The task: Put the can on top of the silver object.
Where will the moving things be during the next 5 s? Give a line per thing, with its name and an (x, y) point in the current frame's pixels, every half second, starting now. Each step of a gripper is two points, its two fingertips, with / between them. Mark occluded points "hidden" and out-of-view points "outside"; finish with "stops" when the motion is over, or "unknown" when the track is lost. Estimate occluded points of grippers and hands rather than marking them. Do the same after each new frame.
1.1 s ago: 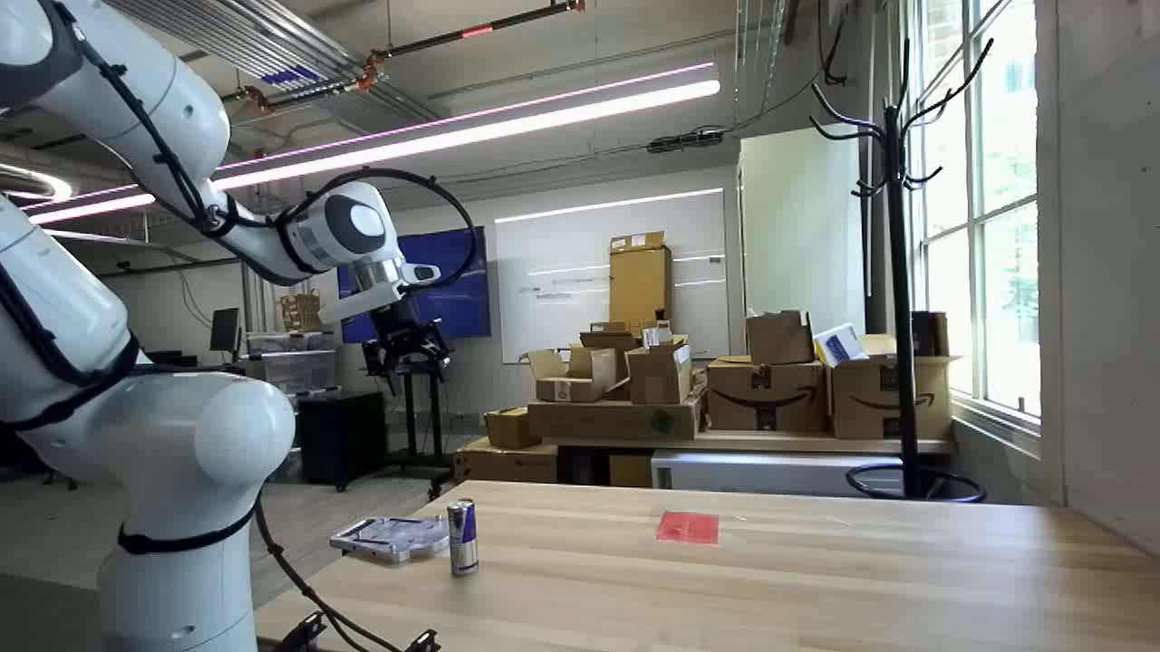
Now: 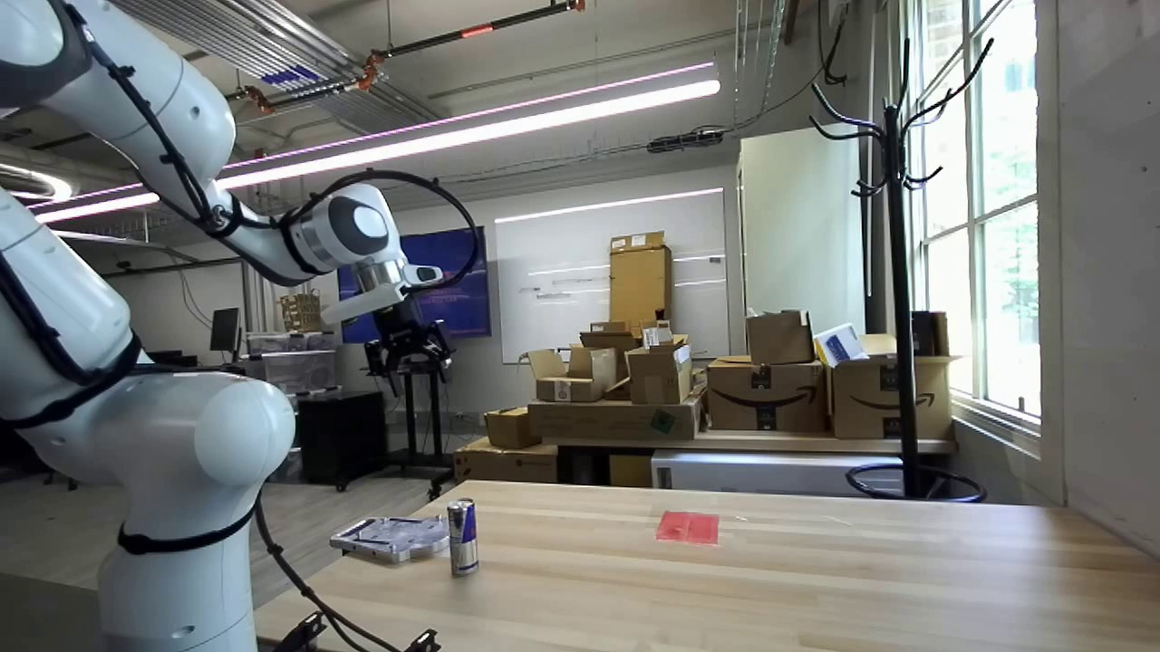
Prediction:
blue and silver drink can: (462, 538) (462, 538) (462, 538) (462, 538) (462, 538) (462, 538) (462, 538) (464, 537) (468, 536) (466, 508) (441, 475)
gripper: (448, 382)/(403, 395) (460, 384)/(417, 396) (474, 422)/(432, 432) (478, 458)/(436, 464) (480, 482)/(438, 485) (484, 498)/(442, 501) (486, 508)/(444, 511) (484, 518)/(443, 521) (480, 521)/(454, 522) (483, 501)/(458, 504) (455, 457)/(429, 463)

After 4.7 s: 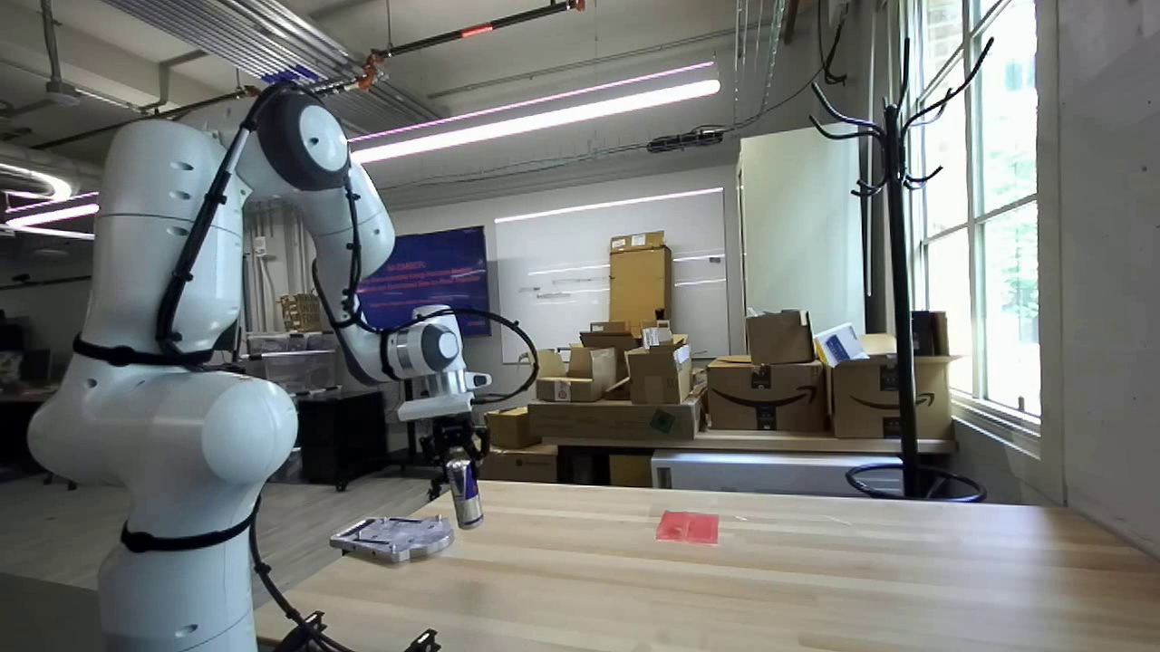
blue and silver drink can: (464, 491) (422, 464) (390, 462) (388, 480) (387, 493) (391, 499) stops
gripper: (476, 479)/(451, 483) (432, 447)/(406, 454) (399, 447)/(374, 455) (394, 472)/(369, 480) (397, 477)/(373, 484) (402, 486)/(378, 492) (403, 486)/(378, 492) (411, 470)/(372, 479) (415, 437)/(376, 448) (452, 428)/(413, 436) (469, 422)/(430, 429)

